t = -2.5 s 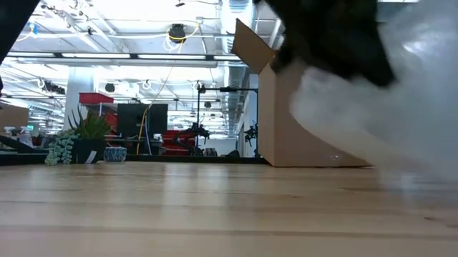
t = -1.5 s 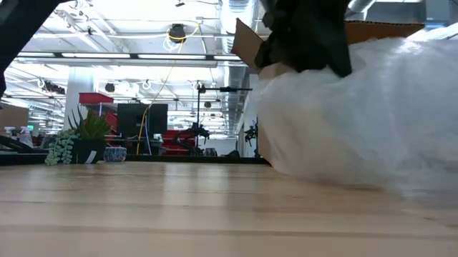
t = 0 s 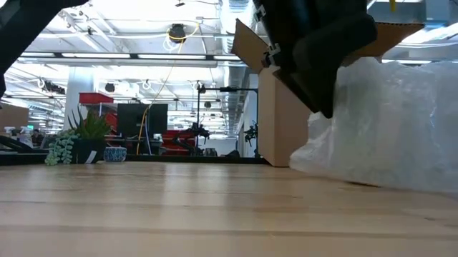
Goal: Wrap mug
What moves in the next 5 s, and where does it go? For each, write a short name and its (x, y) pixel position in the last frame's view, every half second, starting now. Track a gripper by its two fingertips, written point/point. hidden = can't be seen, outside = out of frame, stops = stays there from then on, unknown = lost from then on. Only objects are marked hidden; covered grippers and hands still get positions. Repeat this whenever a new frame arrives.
clear bubble wrap sheet: (394, 126) (398, 118) (396, 116) (399, 116) (411, 114) (426, 105) (433, 121) (411, 139) (414, 142) (414, 142) (415, 137)
green patterned mug: (383, 126) (393, 122) (392, 124) (397, 124) (414, 119) (430, 103) hidden hidden hidden hidden hidden
left gripper: (330, 119)/(322, 114) (337, 115)/(327, 111) (323, 101)/(314, 98) (338, 87)/(328, 85) (381, 77)/(371, 74) (382, 93)/(371, 96) (444, 39)/(429, 36) (374, 16)/(361, 26) (429, 86)/(442, 58) (449, 87)/(457, 39) (444, 85)/(457, 38)

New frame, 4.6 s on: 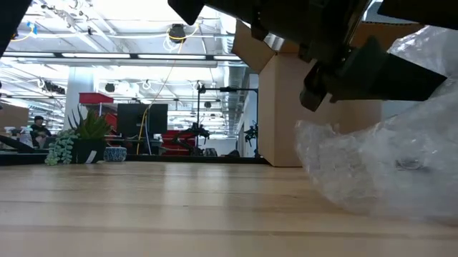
clear bubble wrap sheet: (414, 141) (415, 136) (414, 128) (417, 110) (406, 98) (385, 95) (364, 92) (337, 92) (307, 103) (276, 114) (256, 121)
left gripper: (451, 84)/(457, 32) (442, 86)/(457, 39) (438, 73)/(457, 33) (447, 48)/(457, 25) outside outside outside outside outside outside outside

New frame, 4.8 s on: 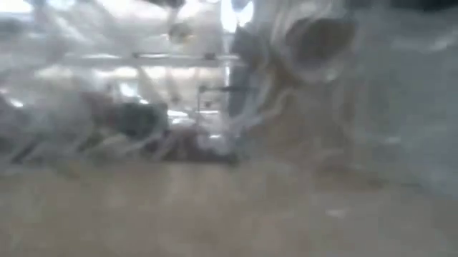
clear bubble wrap sheet: (258, 121) (255, 121) (252, 121) (253, 121) (258, 121) (295, 114) (332, 107) (361, 105) (362, 117) stops
green patterned mug: (409, 124) (407, 123) (405, 122) (404, 121) (404, 121) (398, 118) (393, 114) (393, 113) (411, 124) stops
left gripper: outside outside outside outside (176, 54)/(172, 50) (234, 44)/(227, 41) (292, 35)/(283, 32) (339, 33)/(327, 31) (345, 57)/(326, 57) outside (288, 74)/(260, 75)

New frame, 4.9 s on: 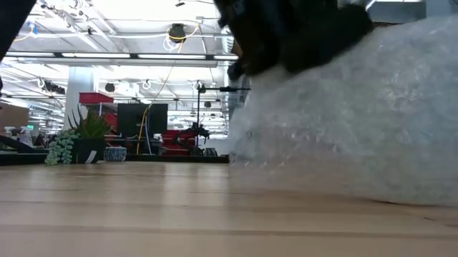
clear bubble wrap sheet: (365, 118) (361, 114) (361, 113) (372, 118) (372, 118) (372, 119) (372, 120) (373, 120) (376, 118) (377, 116) (373, 115)
green patterned mug: (411, 123) (411, 123) (411, 123) (402, 120) (404, 123) (402, 123) (401, 123) (401, 123) (401, 123) (396, 123) (381, 124)
left gripper: (293, 75)/(261, 77) (268, 70)/(254, 66) (233, 9)/(226, 7) outside outside outside outside outside outside (311, 89)/(305, 85) (313, 70)/(308, 66)
right gripper: outside outside (361, 46)/(376, 46) (383, 79)/(397, 79) (361, 48)/(376, 48) (369, 55)/(383, 55) (379, 86)/(395, 86) outside outside (417, 25)/(426, 27) (381, 52)/(395, 52)

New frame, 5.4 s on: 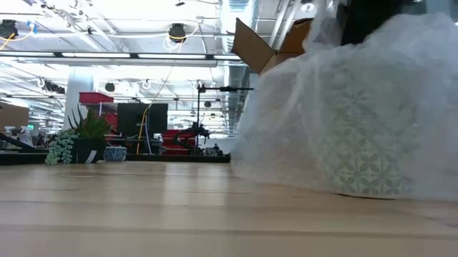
clear bubble wrap sheet: (361, 114) (357, 118) (354, 119) (352, 117) (351, 115) (340, 117) (341, 121) (338, 120) (327, 121) (331, 120) (323, 121)
green patterned mug: (367, 126) (367, 126) (363, 125) (359, 125) (355, 125) (335, 124) (333, 126) (327, 126) (315, 127) stops
left gripper: outside outside outside outside (271, 56)/(265, 53) (295, 90)/(289, 86) (289, 74)/(283, 70) (285, 61)/(279, 58) (235, 76)/(231, 73) (233, 70)/(228, 67) (195, 87)/(191, 84)
right gripper: (345, 61)/(356, 61) (359, 81)/(373, 81) (344, 60)/(360, 60) (347, 41)/(363, 42) (377, 44)/(392, 45) (341, 66)/(354, 66) (333, 83)/(346, 83) (318, 64)/(330, 65) (318, 96)/(333, 96) (320, 19)/(336, 24) (318, 96)/(333, 96)

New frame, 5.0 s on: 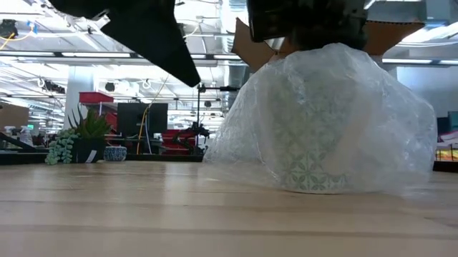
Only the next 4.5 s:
brown cardboard box: (321, 100) (321, 100) (321, 100) (321, 100) (321, 100) (321, 100) (320, 101) (331, 97) (363, 84) (379, 79)
left gripper: (195, 87)/(191, 84) (198, 87)/(194, 84) (200, 82)/(196, 78) (200, 55)/(195, 52) (199, 28)/(195, 25) (201, 22)/(197, 20) (205, 23)/(201, 20) (207, 22)/(203, 19) outside outside
right gripper: (318, 96)/(333, 96) (329, 47)/(351, 51) (338, 7)/(365, 14) outside outside outside (313, 48)/(324, 48) (308, 71)/(318, 71) outside outside

